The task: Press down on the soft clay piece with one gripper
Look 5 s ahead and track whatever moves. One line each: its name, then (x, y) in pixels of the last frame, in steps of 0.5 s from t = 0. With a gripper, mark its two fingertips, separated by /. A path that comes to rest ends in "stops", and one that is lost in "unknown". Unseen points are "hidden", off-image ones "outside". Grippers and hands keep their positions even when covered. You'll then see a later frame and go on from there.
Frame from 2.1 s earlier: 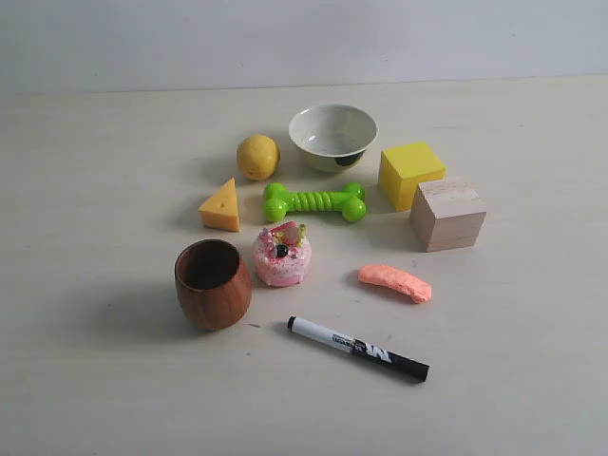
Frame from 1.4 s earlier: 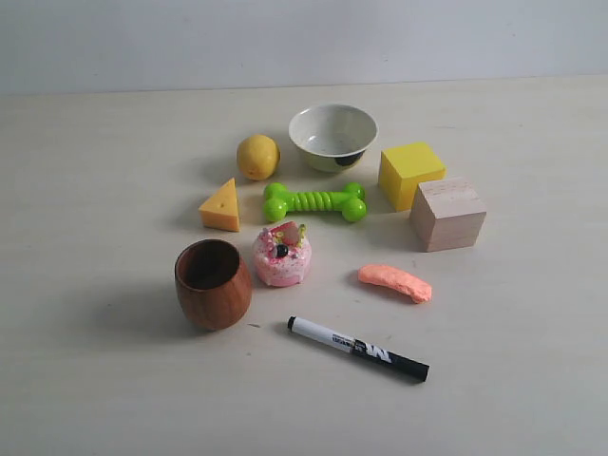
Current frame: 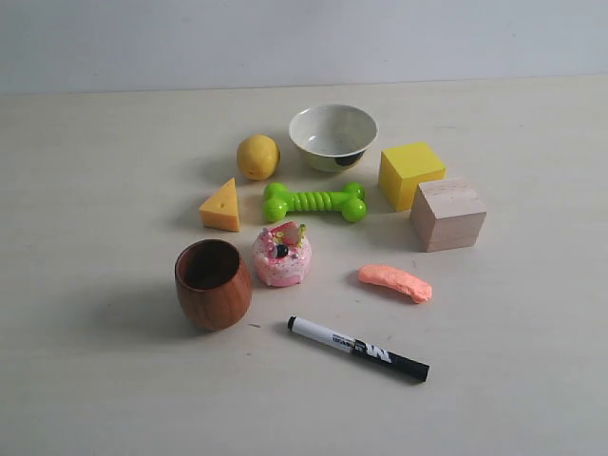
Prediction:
robot's right gripper: outside outside (499, 147)/(500, 148) (495, 135)/(495, 135) (470, 176)/(471, 177) (434, 200)/(435, 201) (381, 228)/(381, 229) (387, 252)/(388, 252) (391, 269)/(391, 269) (397, 265)/(397, 265) (398, 264)/(399, 264)

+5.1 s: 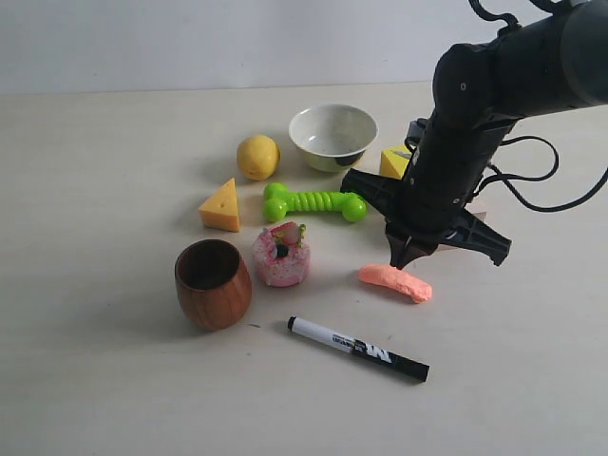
salmon pink clay piece: (395, 282) (395, 283) (394, 283) (393, 282) (392, 282) (391, 282) (390, 281) (390, 281) (390, 281) (385, 287) (381, 292)
robot's right gripper: (398, 264)/(399, 264) (397, 275)/(398, 275) (389, 289)/(389, 289) (387, 295)/(387, 295) (386, 294)/(386, 294) (385, 297)/(385, 297) (384, 298)/(384, 298) (384, 298)/(384, 298) (384, 299)/(385, 299) (380, 286)/(381, 286) (379, 261)/(379, 261)

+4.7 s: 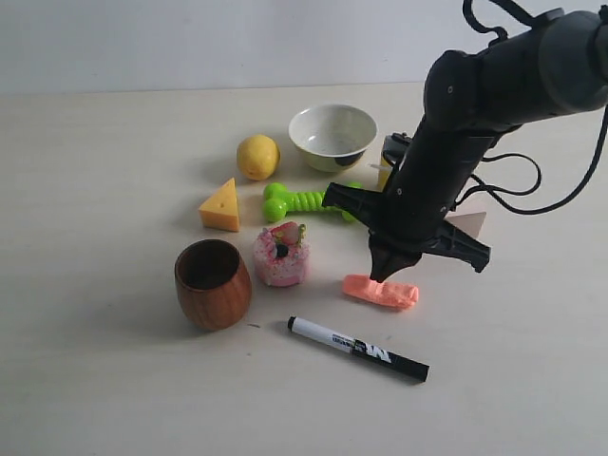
robot's right gripper: (376, 279)/(376, 279) (368, 175)/(368, 175) (390, 13)/(390, 14) outside outside outside outside outside outside outside outside

